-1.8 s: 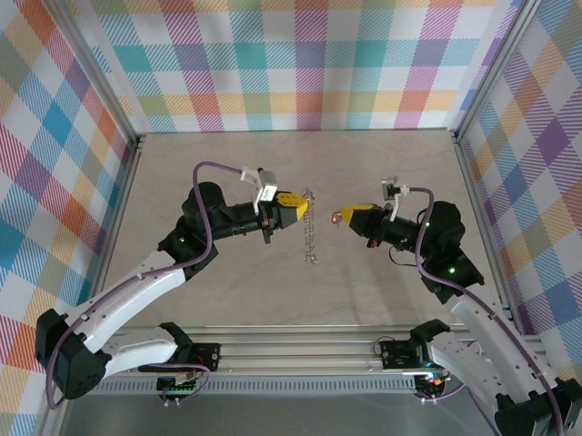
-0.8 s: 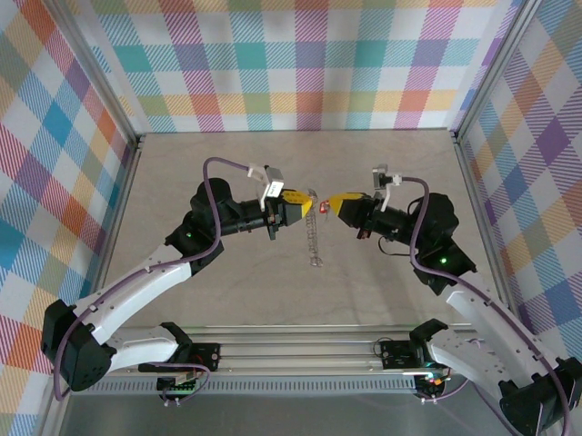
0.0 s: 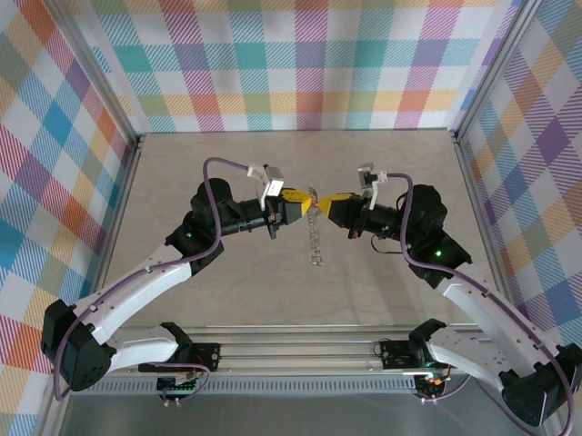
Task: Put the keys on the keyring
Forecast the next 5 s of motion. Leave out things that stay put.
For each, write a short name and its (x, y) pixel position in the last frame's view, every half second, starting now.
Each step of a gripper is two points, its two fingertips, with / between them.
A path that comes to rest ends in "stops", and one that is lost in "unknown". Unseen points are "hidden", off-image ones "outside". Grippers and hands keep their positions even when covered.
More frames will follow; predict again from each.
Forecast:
key with red tag: (316, 210) (315, 205) (315, 203) (315, 206) (312, 213) (322, 228) (323, 244) (324, 261) (325, 267) stops
robot's right gripper: (320, 202)/(320, 202) (318, 200)/(319, 200) (317, 196)/(317, 196) (320, 197)/(320, 197) (320, 201)/(320, 200) (326, 221)/(326, 221) (337, 251)/(337, 251) (335, 260)/(337, 260) (331, 253)/(343, 255) (329, 261)/(341, 262) (327, 260)/(336, 261)

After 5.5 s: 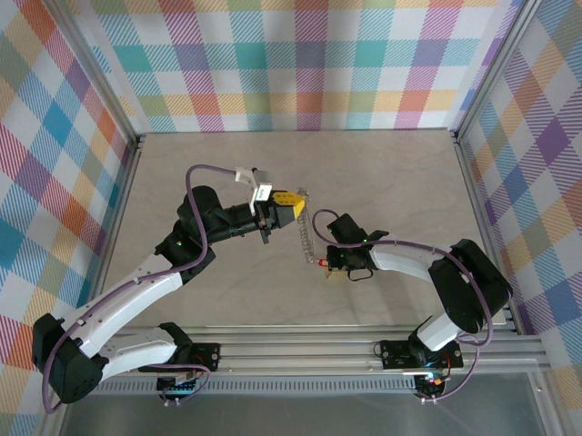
key with red tag: (325, 265) (326, 265) (331, 238) (327, 230) (324, 222) (320, 216) (317, 218) (310, 217) stops
robot's right gripper: (333, 261)/(336, 261) (335, 260)/(335, 260) (335, 228)/(335, 228) (336, 225)/(336, 225) (330, 208)/(330, 208) (323, 207)/(323, 207) (317, 207)/(317, 207) (318, 202)/(318, 201) (316, 200)/(316, 200) (319, 202)/(319, 202) (315, 208)/(315, 207)

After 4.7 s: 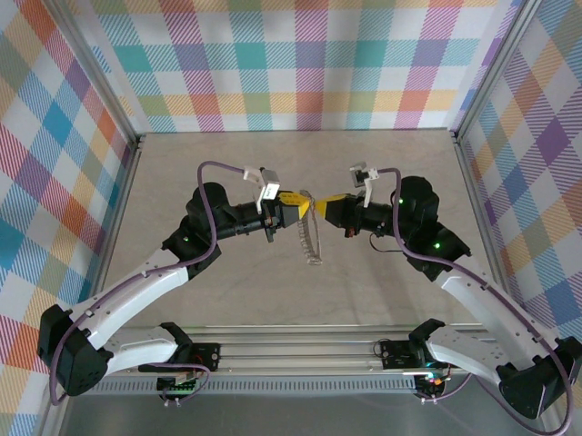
large metal keyring with small rings: (309, 228) (309, 231) (308, 229) (307, 226) (306, 224) (313, 217) (321, 210) (321, 207) (315, 205) (314, 208) (319, 205)
key with red tag: (311, 213) (312, 216) (312, 215) (312, 213) (312, 212) (316, 203) (321, 194) stops
robot's left gripper: (308, 203)/(308, 203) (308, 202)/(308, 203) (308, 204)/(308, 204) (308, 204)/(308, 204) (308, 197)/(308, 197) (310, 182)/(310, 182) (314, 175)/(314, 175) stops
robot's right gripper: (318, 204)/(318, 203) (314, 209)/(314, 209) (317, 212)/(317, 212) (316, 216)/(316, 215) (337, 205)/(341, 201) (334, 179)/(338, 175) (328, 169)/(333, 166) (327, 167)/(330, 164) (321, 173)/(323, 171) (332, 175)/(337, 171) (326, 177)/(329, 174)

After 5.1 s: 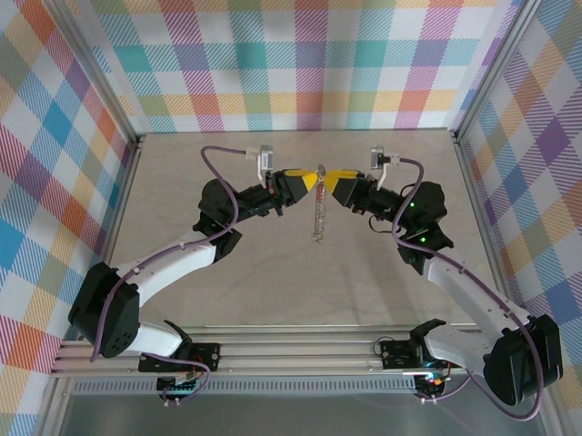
robot's left gripper: (315, 174)/(315, 174) (315, 174)/(315, 174) (315, 175)/(315, 175) (315, 174)/(315, 174) (316, 173)/(316, 173) (317, 173)/(317, 173) (295, 157)/(302, 163) (296, 145)/(303, 154) (309, 158)/(312, 163) (310, 165)/(312, 170) (313, 165)/(314, 168)

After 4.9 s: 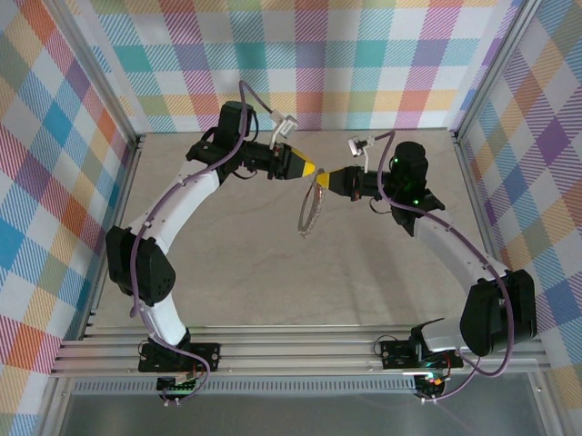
large metal keyring with small rings: (312, 203) (308, 204) (312, 204) (309, 200) (315, 199) (321, 199) (326, 202) (324, 202) (317, 199) stops
robot's left gripper: (312, 165)/(313, 168) (314, 169)/(315, 171) (316, 174)/(317, 176) (319, 173)/(319, 173) (319, 168)/(319, 168) (321, 171)/(321, 171) stops
robot's right gripper: (318, 179)/(318, 179) (319, 178)/(319, 178) (319, 178)/(320, 178) (321, 176)/(321, 175) (329, 182)/(330, 181) (341, 178)/(347, 175) (326, 190)/(336, 185) (321, 191)/(328, 188) (319, 195)/(319, 195) stops

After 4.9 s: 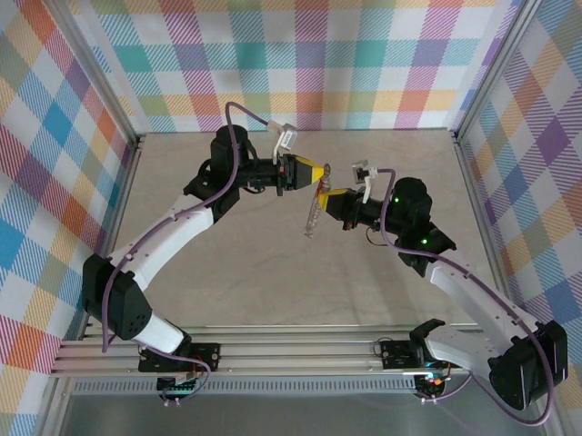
large metal keyring with small rings: (318, 201) (313, 201) (311, 200) (310, 198) (308, 195) (306, 190) (304, 173) (302, 162) (305, 163) (307, 165) (304, 179)
key with red tag: (319, 191) (316, 189) (316, 188) (316, 187) (316, 185) (315, 180) (311, 160) (310, 145) (314, 147) (315, 149) (311, 165)
robot's left gripper: (323, 172)/(323, 172) (323, 172)/(323, 173) (323, 173)/(323, 173) (323, 172)/(323, 173) (319, 166)/(319, 166) (315, 159)/(315, 159) (304, 137)/(304, 137) (303, 125)/(303, 125) (305, 128)/(305, 128) (308, 126)/(309, 126) (307, 150)/(307, 150)
robot's right gripper: (319, 197)/(319, 197) (315, 201)/(315, 200) (311, 201)/(311, 201) (312, 200)/(312, 200) (309, 204)/(320, 199) (327, 193)/(342, 191) (332, 186)/(347, 186) (332, 185)/(347, 186) (331, 186)/(346, 188) (331, 187)/(346, 188) (337, 180)/(352, 181)

